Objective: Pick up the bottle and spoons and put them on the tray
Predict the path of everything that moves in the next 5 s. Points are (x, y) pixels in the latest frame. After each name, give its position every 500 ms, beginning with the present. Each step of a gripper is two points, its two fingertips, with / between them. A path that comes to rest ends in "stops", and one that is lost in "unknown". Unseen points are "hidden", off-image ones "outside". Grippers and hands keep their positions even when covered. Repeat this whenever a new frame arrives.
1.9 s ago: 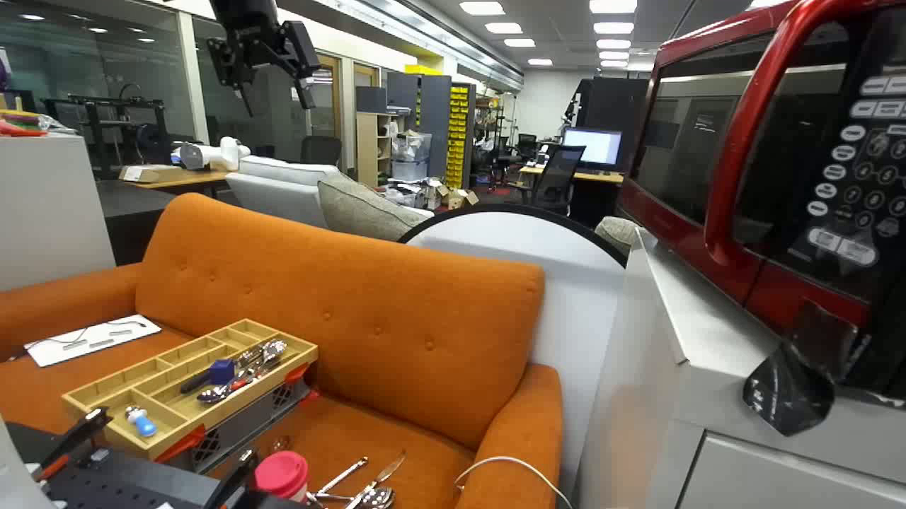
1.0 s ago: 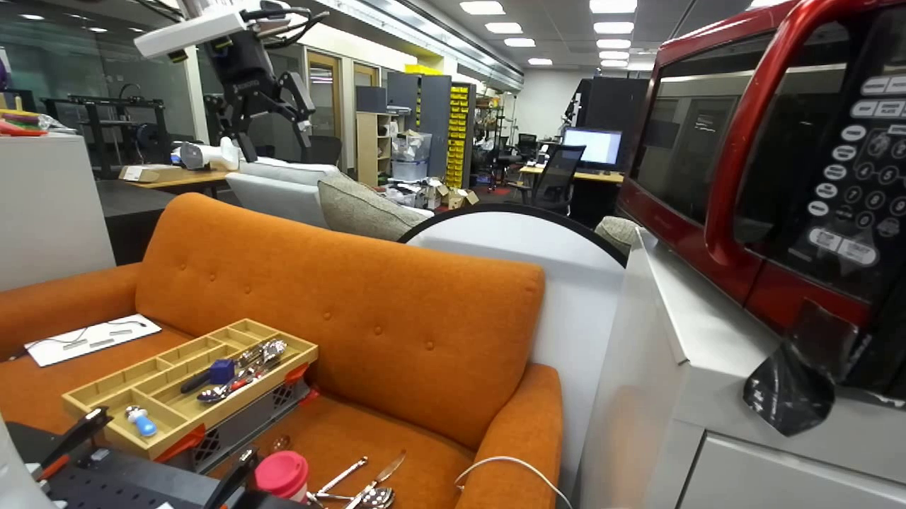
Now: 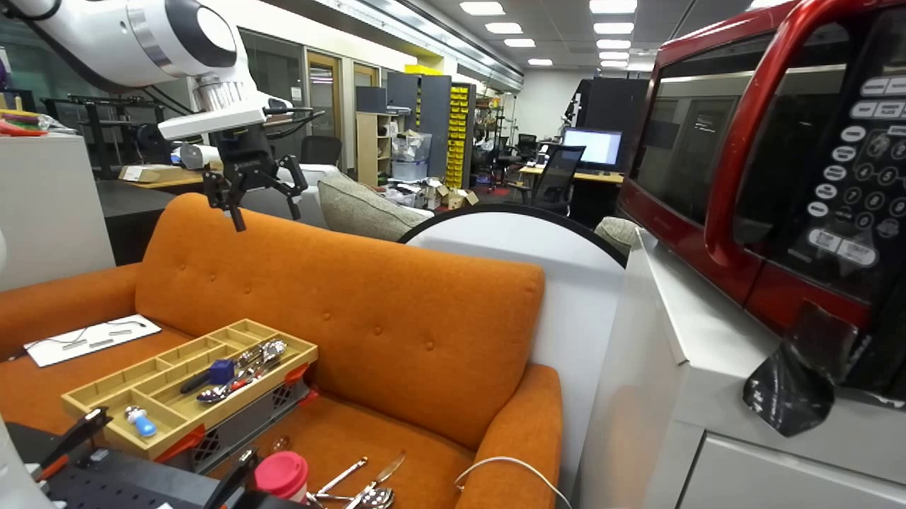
gripper: (297, 218)/(246, 229) (292, 251)/(242, 256) (284, 326)/(240, 322) (288, 346)/(246, 339) (286, 354)/(245, 346) (291, 391)/(253, 381) (291, 400)/(254, 389) (291, 406)/(254, 395) (296, 436)/(262, 424) (289, 447)/(255, 437) (291, 449)/(255, 440)

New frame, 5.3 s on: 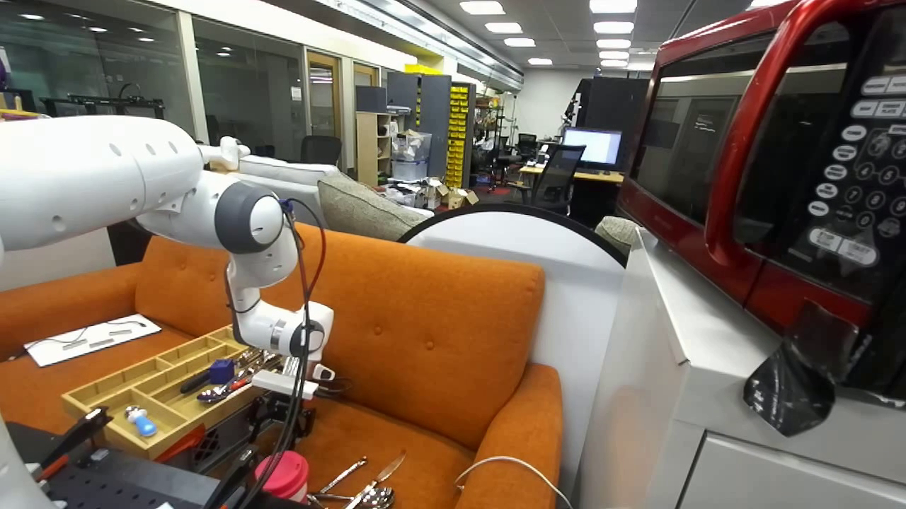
small white bottle with orange cap: hidden hidden hidden hidden hidden hidden hidden hidden (294, 399) (259, 396) (225, 392)
copper spoon: (273, 452) hidden hidden hidden hidden hidden hidden hidden (292, 452) stops
gripper: (290, 450)/(254, 442) (283, 462)/(247, 453) (280, 471)/(243, 461) (270, 470)/(238, 460) (263, 472)/(241, 465) (257, 473)/(244, 469) (269, 464)/(256, 460) (308, 431)/(295, 428) (310, 386)/(297, 383) (276, 347)/(263, 345) (233, 372)/(218, 370)

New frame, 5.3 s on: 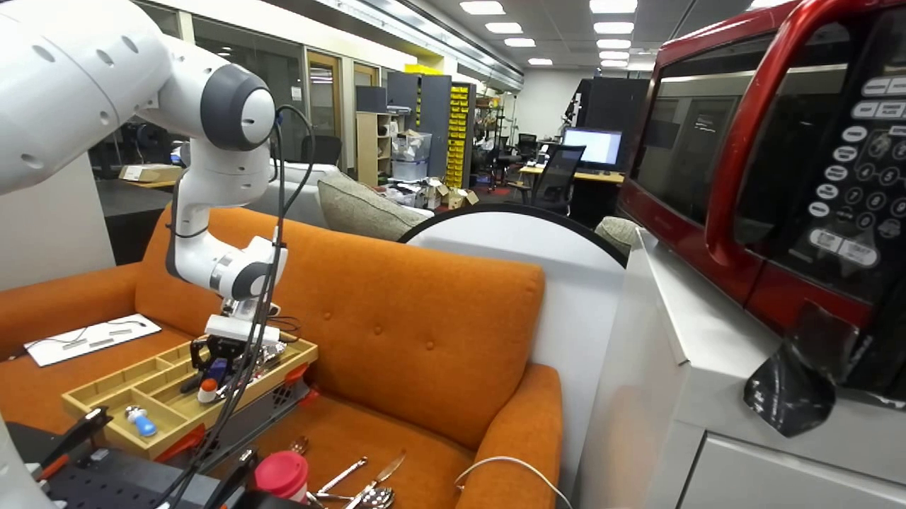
gripper: (219, 386)/(204, 384) (215, 403)/(200, 400) (228, 397)/(197, 390) (263, 372)/(225, 366) (297, 379)/(260, 373) (306, 425)/(273, 414) (301, 463)/(272, 447) (301, 461)/(271, 445) (287, 464)/(254, 452) (283, 474)/(248, 464) (283, 476)/(258, 469)

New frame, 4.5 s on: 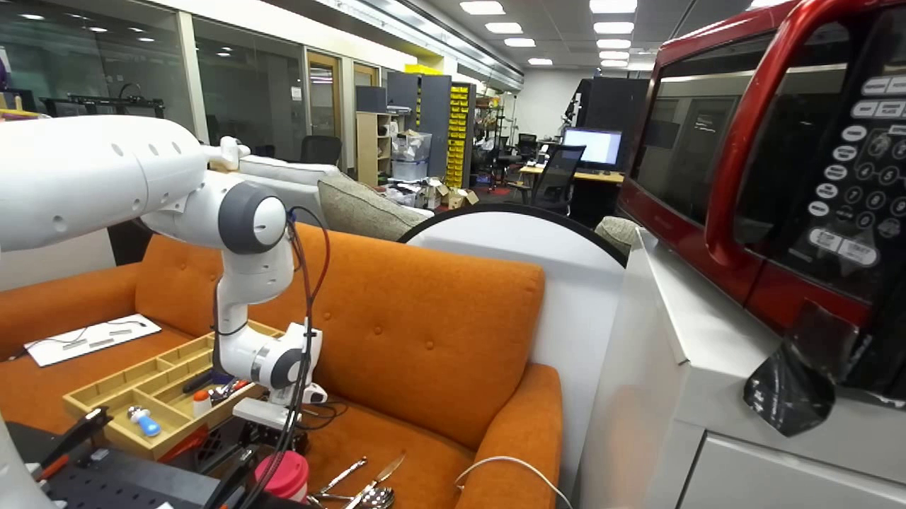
copper spoon: hidden hidden hidden hidden hidden (276, 374) (239, 341) (231, 353) (238, 363) (246, 366) (246, 366)
gripper: (282, 474)/(248, 464) (283, 476)/(257, 468) (280, 477)/(272, 474) (279, 475)/(276, 473) (298, 421)/(294, 419) (290, 354)/(286, 353) (249, 310)/(245, 309) (239, 325)/(235, 325) (251, 342)/(243, 341) (262, 341)/(234, 337) (309, 343)/(275, 339)

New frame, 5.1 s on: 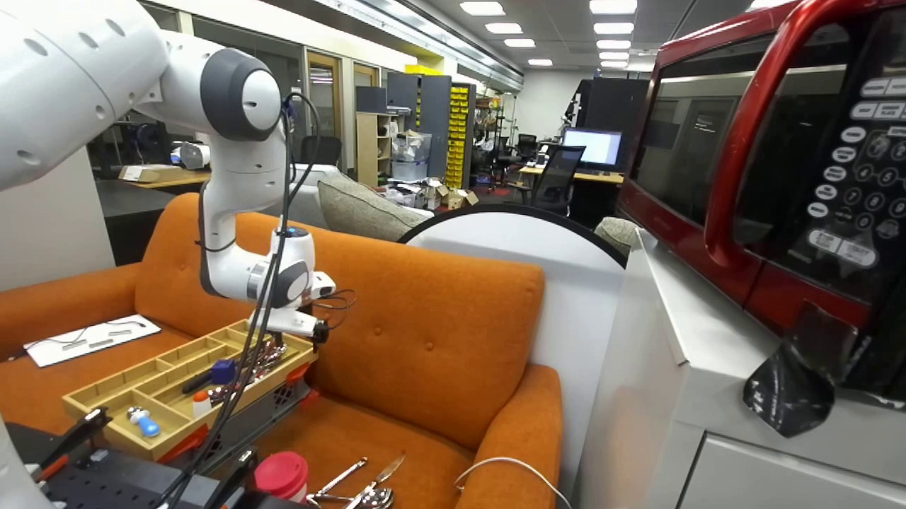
silver spoon: hidden hidden hidden hidden hidden hidden hidden hidden hidden (280, 417) (271, 397)
gripper: (315, 348)/(281, 344) (325, 410)/(295, 398) (302, 475)/(274, 458) (295, 486)/(268, 468) (298, 478)/(271, 461) (295, 483)/(268, 467) (293, 482)/(274, 471) (285, 478)/(280, 475) (283, 476)/(282, 475) (293, 427)/(293, 427) (298, 373)/(297, 372)

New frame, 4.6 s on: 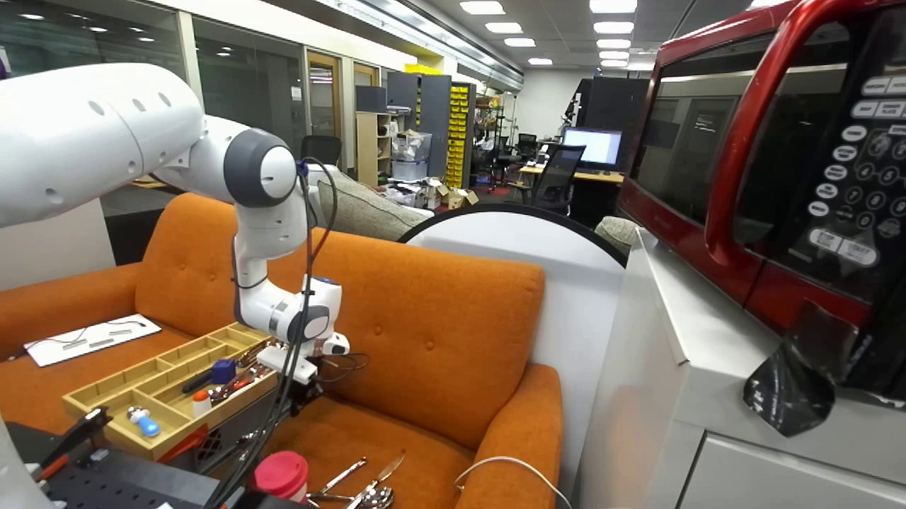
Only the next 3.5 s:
silver spoon: (280, 417) (269, 392) (257, 368) (248, 350) (249, 359) stops
gripper: (295, 415)/(294, 414) (295, 361)/(294, 360) (263, 321)/(262, 321) (256, 329)/(255, 328) (259, 337)/(249, 335) (278, 333)/(251, 329) (324, 347)/(292, 341) (340, 404)/(313, 391)

